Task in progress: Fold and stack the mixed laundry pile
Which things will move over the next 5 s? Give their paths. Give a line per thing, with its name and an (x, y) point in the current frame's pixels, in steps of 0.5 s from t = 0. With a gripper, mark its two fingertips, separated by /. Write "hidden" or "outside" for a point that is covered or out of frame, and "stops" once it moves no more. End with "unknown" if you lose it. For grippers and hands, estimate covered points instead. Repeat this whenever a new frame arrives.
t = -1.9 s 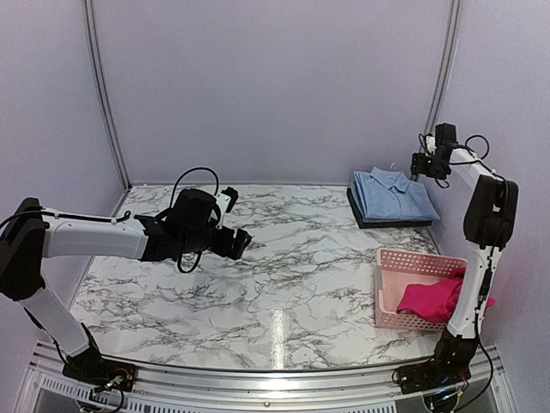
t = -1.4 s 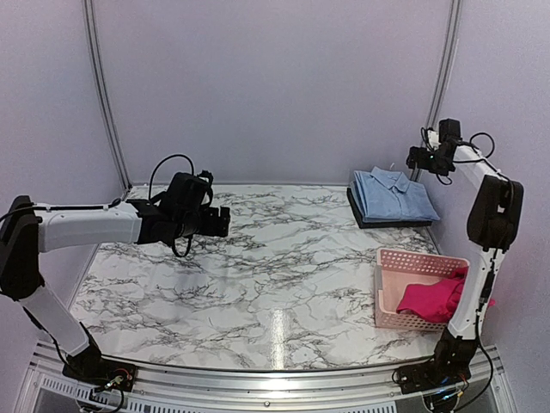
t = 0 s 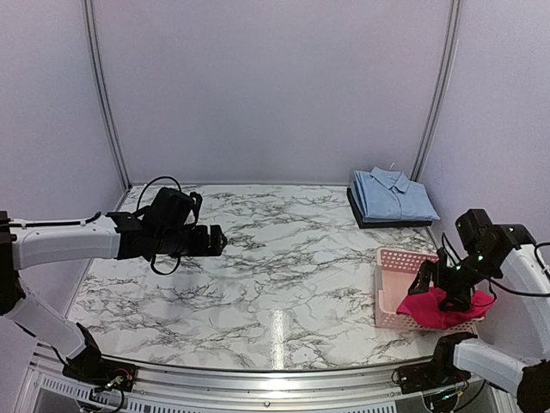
red T-shirt: (446, 305) (447, 300) (445, 297) (431, 260) (416, 223) (351, 194) (270, 225) (244, 260) (245, 268) stops
robot's left gripper: (195, 243)/(226, 242) (195, 242)/(227, 240) (199, 238)/(231, 235) (197, 236)/(230, 233) (191, 226)/(222, 220) (174, 210)/(205, 200) (159, 207)/(188, 194) (168, 240)/(198, 236) (182, 271)/(209, 268) (202, 210)/(202, 210) (180, 256)/(206, 255)
robot's right gripper: (409, 292)/(438, 307) (404, 284)/(435, 292) (404, 299)/(414, 299) (405, 213)/(405, 213) (422, 99)/(422, 99) (344, 26)/(344, 26) (266, 57)/(269, 60) (340, 158)/(362, 162) (280, 234)/(293, 232) (268, 269)/(279, 268) (266, 268)/(278, 268)

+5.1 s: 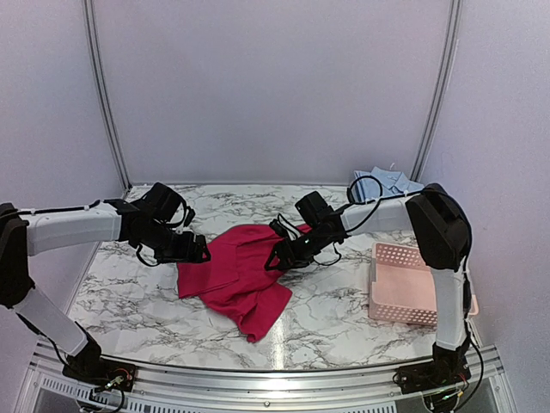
red T-shirt: (245, 268) (245, 268) (243, 268) (241, 267) (241, 267) (241, 266) (240, 262) (246, 204) (225, 135) (202, 154) (209, 196)
robot's left gripper: (183, 259)/(210, 258) (206, 263)/(237, 270) (206, 259)/(237, 267) (185, 249)/(198, 251) (185, 241)/(185, 241) (186, 230)/(186, 230) (183, 220)/(183, 220) (166, 163)/(166, 163) (104, 73)/(104, 73) (63, 42)/(63, 42) (142, 115)/(167, 115)
robot's right gripper: (266, 268)/(278, 268) (266, 269)/(278, 269) (267, 271)/(279, 268) (267, 271)/(278, 267) (293, 263)/(306, 259) (311, 244)/(330, 239) (313, 234)/(316, 233) (316, 158)/(316, 158) (302, 85)/(302, 85) (320, 42)/(320, 42) (314, 126)/(337, 129)

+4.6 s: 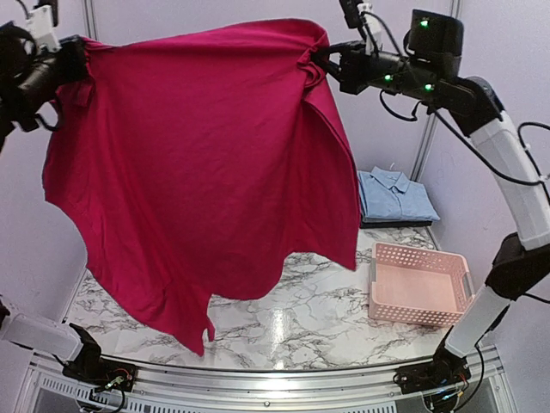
red T-shirt: (198, 163) (213, 209) (228, 255) (229, 256) (229, 257) (228, 258) (223, 258) stops
robot's left gripper: (85, 45)/(85, 45) (140, 138)/(169, 139) (128, 180)/(159, 175) (135, 243)/(165, 237) (134, 251)/(162, 240) (136, 282)/(160, 273) (125, 261)/(149, 250) (127, 291)/(149, 276) (128, 298)/(148, 280) (124, 313)/(140, 299) (123, 317)/(129, 312)
robot's right gripper: (314, 57)/(314, 57) (318, 149)/(343, 153) (297, 200)/(320, 200) (290, 254)/(310, 252) (302, 252)/(323, 249) (304, 276)/(323, 272) (301, 288)/(320, 281) (322, 310)/(334, 294) (327, 311)/(333, 301) (330, 304)/(330, 304) (329, 305)/(329, 305)

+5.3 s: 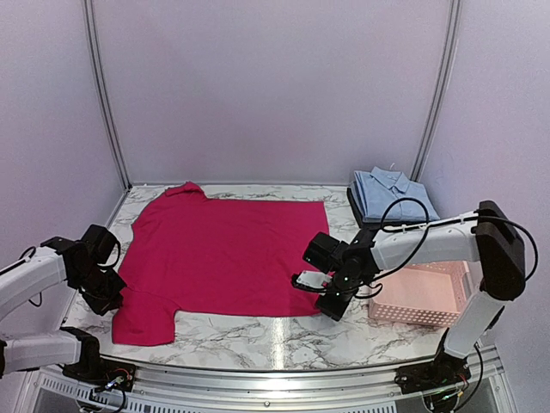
red T-shirt: (220, 261) (220, 250) (221, 244) (223, 241) (224, 241) (224, 240) (224, 240) (224, 240) (226, 242) stops
robot's left gripper: (120, 305)/(120, 305) (112, 271)/(112, 271) (116, 258)/(116, 258) (124, 244)/(124, 244) (131, 243)/(131, 243) (127, 244)/(140, 234) (100, 265)/(114, 250) (114, 283)/(124, 270) (121, 272)/(123, 269) (110, 273)/(120, 261) (121, 278)/(132, 264)
robot's right gripper: (325, 313)/(325, 313) (324, 294)/(324, 294) (318, 269)/(318, 269) (316, 254)/(316, 254) (325, 259)/(325, 259) (323, 259)/(334, 253) (317, 264)/(328, 258) (311, 288)/(321, 280) (320, 282)/(320, 282) (322, 293)/(329, 289) (302, 273)/(311, 267)

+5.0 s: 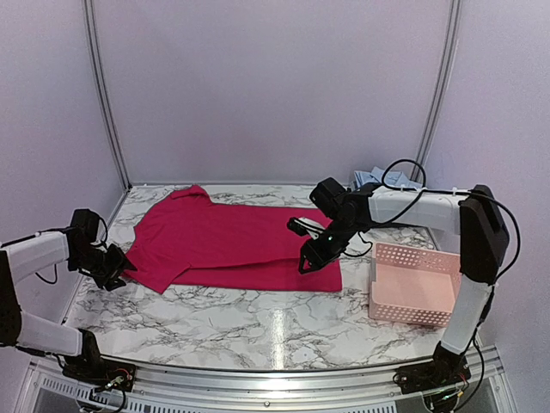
robot's left gripper: (125, 282)/(136, 269) (149, 291)/(156, 283) (155, 276)/(155, 276) (166, 248)/(166, 248) (156, 225)/(174, 216) (114, 270)/(138, 256) (110, 278)/(138, 271) (87, 256)/(114, 257) (121, 258)/(147, 262) (129, 255)/(153, 275) (125, 261)/(142, 288)
robot's right gripper: (300, 271)/(310, 266) (300, 272)/(309, 267) (305, 274)/(315, 270) (308, 274)/(317, 269) (309, 275)/(318, 271) (293, 281)/(301, 276) (299, 287)/(305, 282) (304, 284)/(304, 284) (303, 282)/(303, 282) (309, 276)/(309, 276) (310, 277)/(310, 277)

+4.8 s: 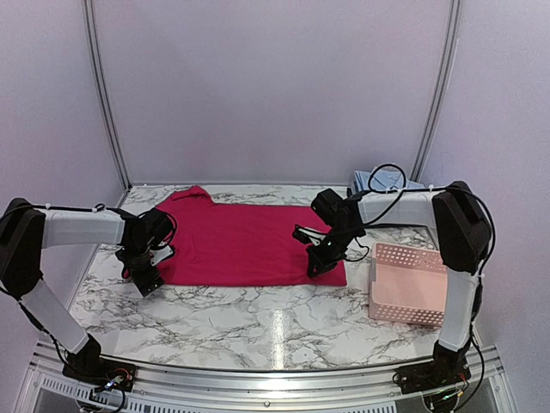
red T-shirt: (232, 242) (237, 246) (239, 247) (239, 247) (239, 247) (239, 247) (239, 247) (238, 244) (237, 245) (238, 248) (240, 251)
robot's left gripper: (131, 264)/(150, 290) (106, 252)/(123, 279) (97, 229)/(121, 244) (112, 267)/(128, 253) (121, 291)/(128, 279) (125, 284)/(129, 277) (128, 278)/(128, 278) (113, 256)/(113, 256) (107, 259)/(109, 257) (121, 275)/(138, 256) (129, 292)/(146, 265)
robot's right gripper: (309, 276)/(309, 276) (317, 285)/(317, 285) (317, 285)/(317, 285) (316, 283)/(316, 283) (316, 283)/(316, 283) (316, 284)/(316, 284) (317, 284)/(317, 284) (317, 284)/(317, 284) (316, 283)/(316, 283) (323, 294)/(323, 294) (323, 294)/(323, 294)

